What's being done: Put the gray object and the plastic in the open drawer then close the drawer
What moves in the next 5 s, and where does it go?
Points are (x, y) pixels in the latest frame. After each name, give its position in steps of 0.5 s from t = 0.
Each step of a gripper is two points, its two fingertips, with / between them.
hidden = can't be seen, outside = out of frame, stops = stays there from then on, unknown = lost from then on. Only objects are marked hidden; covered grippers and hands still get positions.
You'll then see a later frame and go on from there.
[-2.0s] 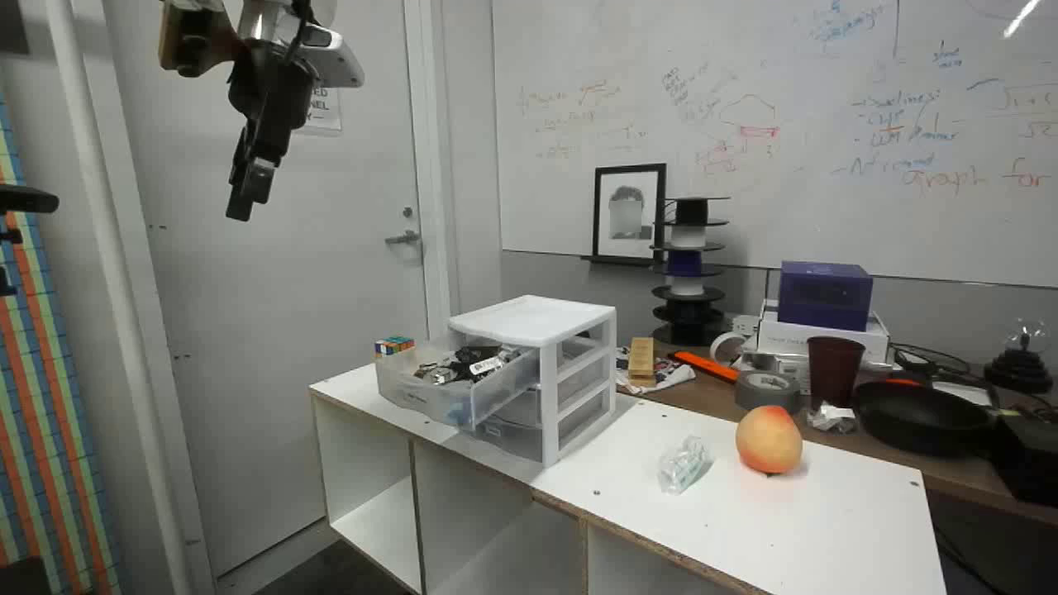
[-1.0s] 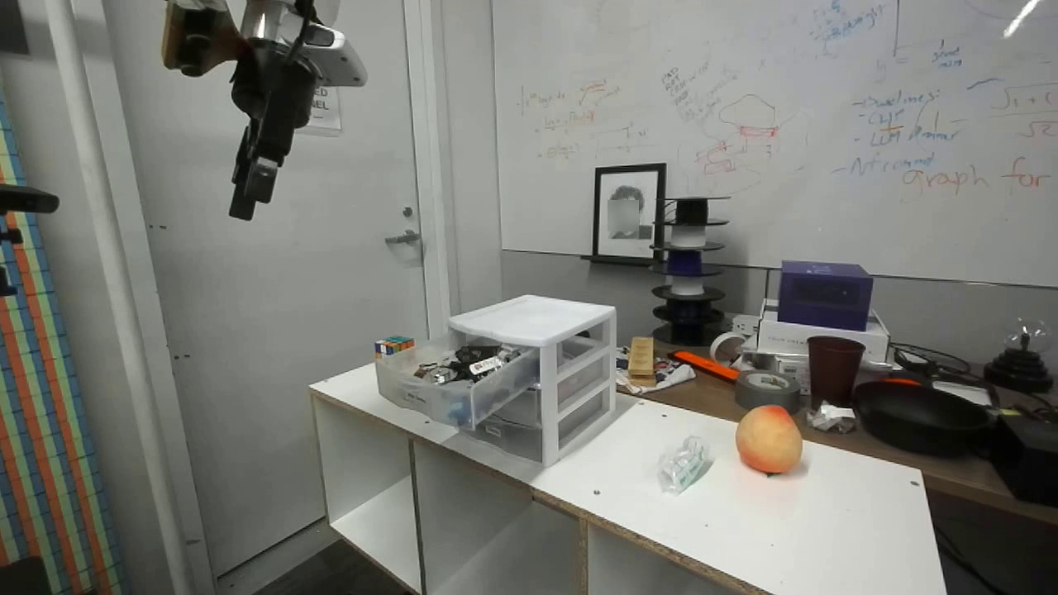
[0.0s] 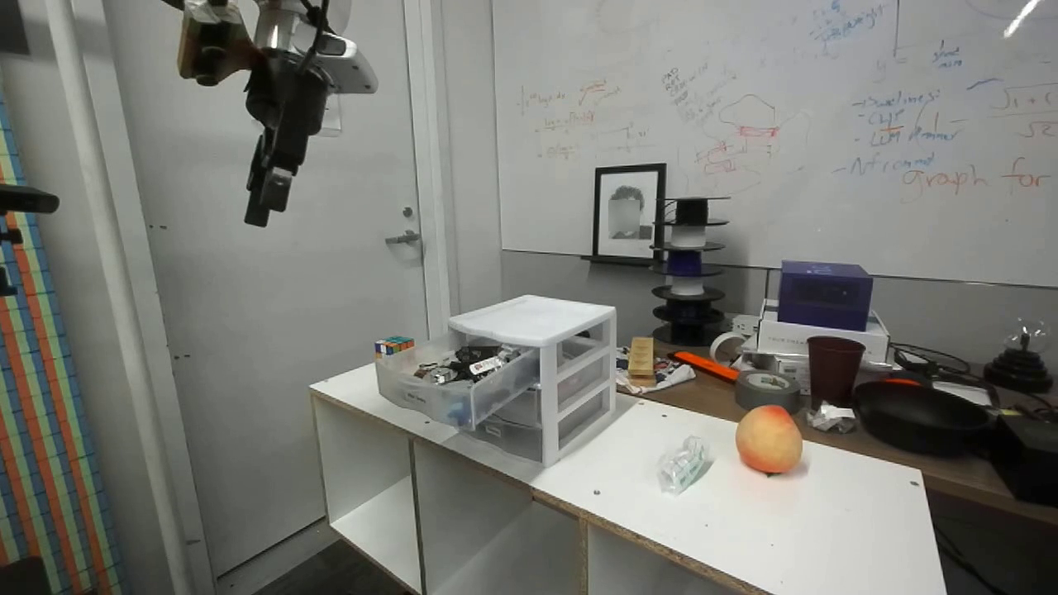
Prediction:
gripper: (276, 211)/(259, 226) (390, 243)/(358, 253) (420, 277)/(385, 283) (455, 321)/(421, 324) (457, 346)/(426, 341) (457, 365)/(429, 355) (465, 386)/(437, 375) (466, 395)/(446, 386) (462, 388)/(449, 384) (452, 359)/(439, 355) (423, 305)/(411, 304)

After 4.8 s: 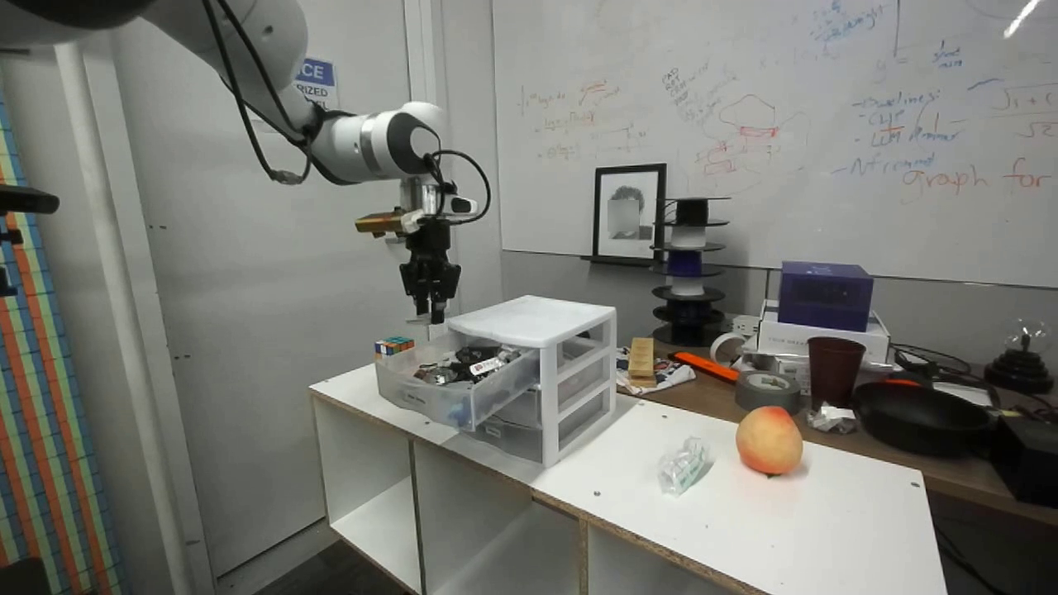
flat gray bar: (428, 321) (415, 321) (402, 322) (415, 334) (446, 353) (455, 362) (451, 365) stops
gripper: (438, 325)/(425, 323) (399, 287)/(389, 288) (389, 309)/(388, 310) (417, 353)/(425, 349) (458, 355)/(467, 347) (451, 365)/(460, 356) (438, 363)/(454, 345) (406, 327)/(423, 312) (507, 300)/(494, 294) (653, 351)/(597, 339) (699, 406)/(639, 389)

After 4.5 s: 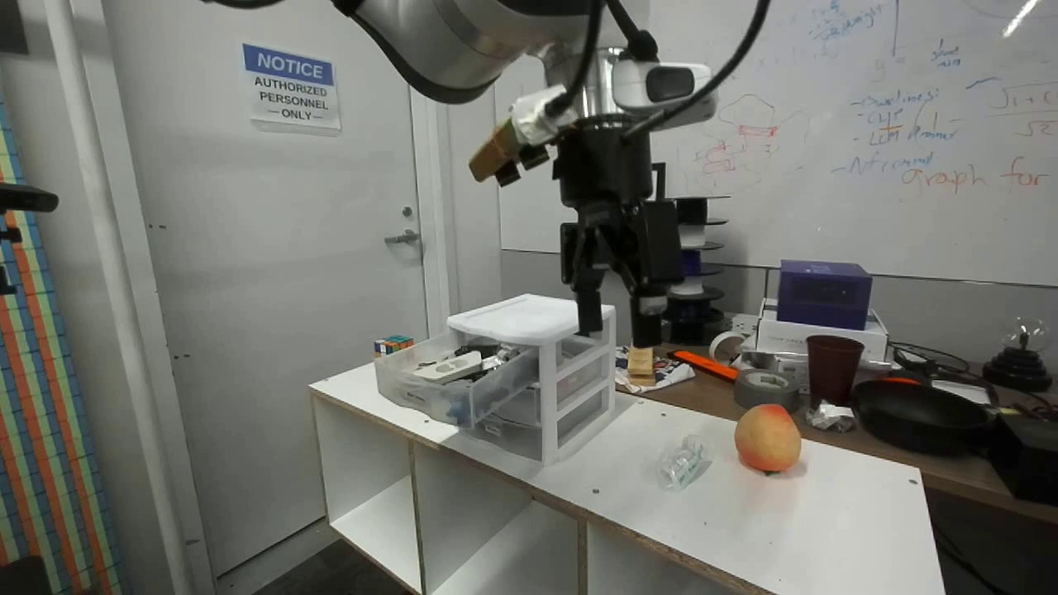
crumpled clear plastic: (684, 464) (684, 464) (684, 464) (684, 464) (681, 463) (678, 462) (675, 458) (674, 415) (626, 334) (515, 284) (435, 291)
gripper: (647, 347)/(593, 335) (697, 404)/(637, 388) (708, 412)/(652, 389) (705, 438)/(653, 407) (712, 471)/(658, 436) (702, 481)/(661, 454) (689, 477)/(679, 471) (689, 444)/(680, 440) (665, 340)/(656, 339) (530, 291)/(523, 292) (444, 300)/(438, 301)

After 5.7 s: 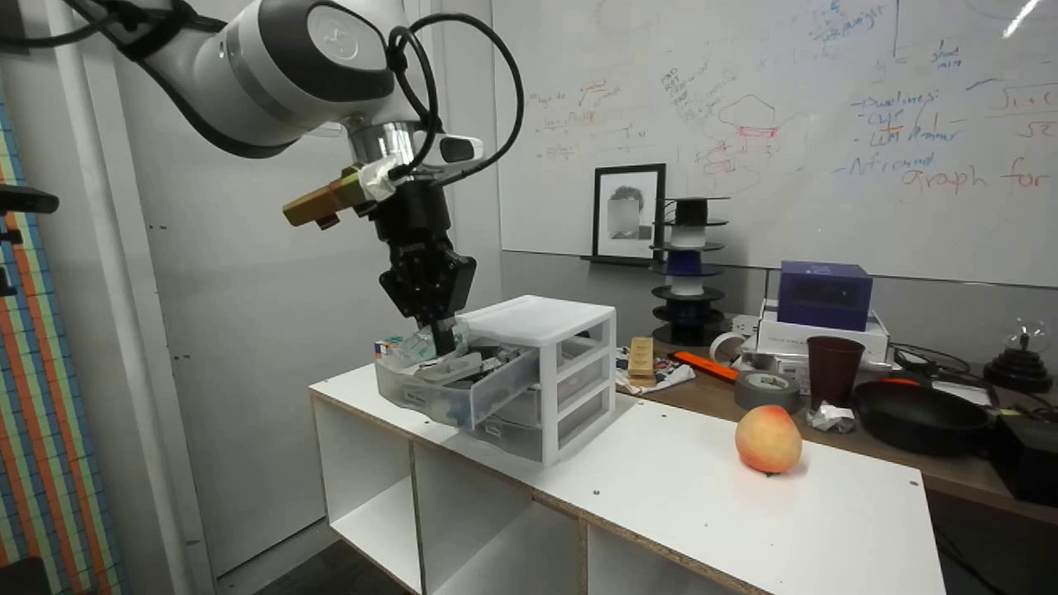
crumpled clear plastic: (426, 344) (452, 350) (478, 355) (480, 361) (492, 364) stops
gripper: (447, 353)/(441, 353) (486, 374)/(480, 373) (504, 363)/(498, 362) (500, 365)/(494, 365) (499, 361)/(487, 361) (496, 331)/(454, 332) (402, 317)/(347, 316) (350, 347)/(293, 343) (368, 393)/(319, 383) (367, 403)/(344, 397) (365, 402)/(362, 401)

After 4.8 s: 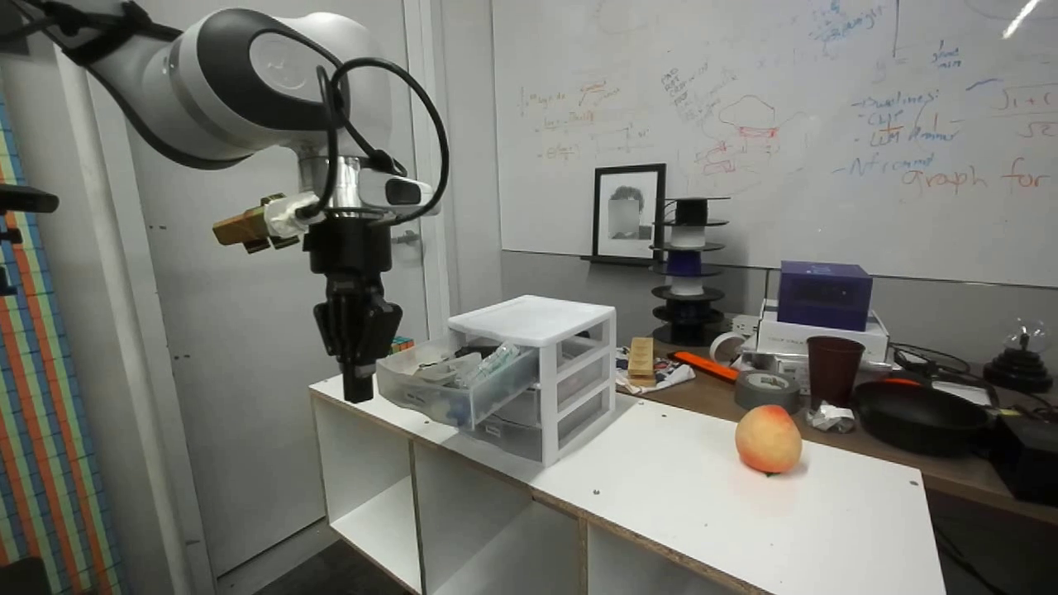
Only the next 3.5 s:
translucent plastic drawer: (460, 377) (460, 377) (460, 377) (460, 377) (460, 377) (484, 365) (509, 353) (529, 344)
gripper: (364, 402)/(357, 400) (373, 404)/(367, 403) (369, 409)/(363, 408) (362, 413)/(357, 412) (400, 438)/(395, 437) (482, 490)/(476, 488) (518, 441)/(513, 439) (525, 429)/(520, 427)

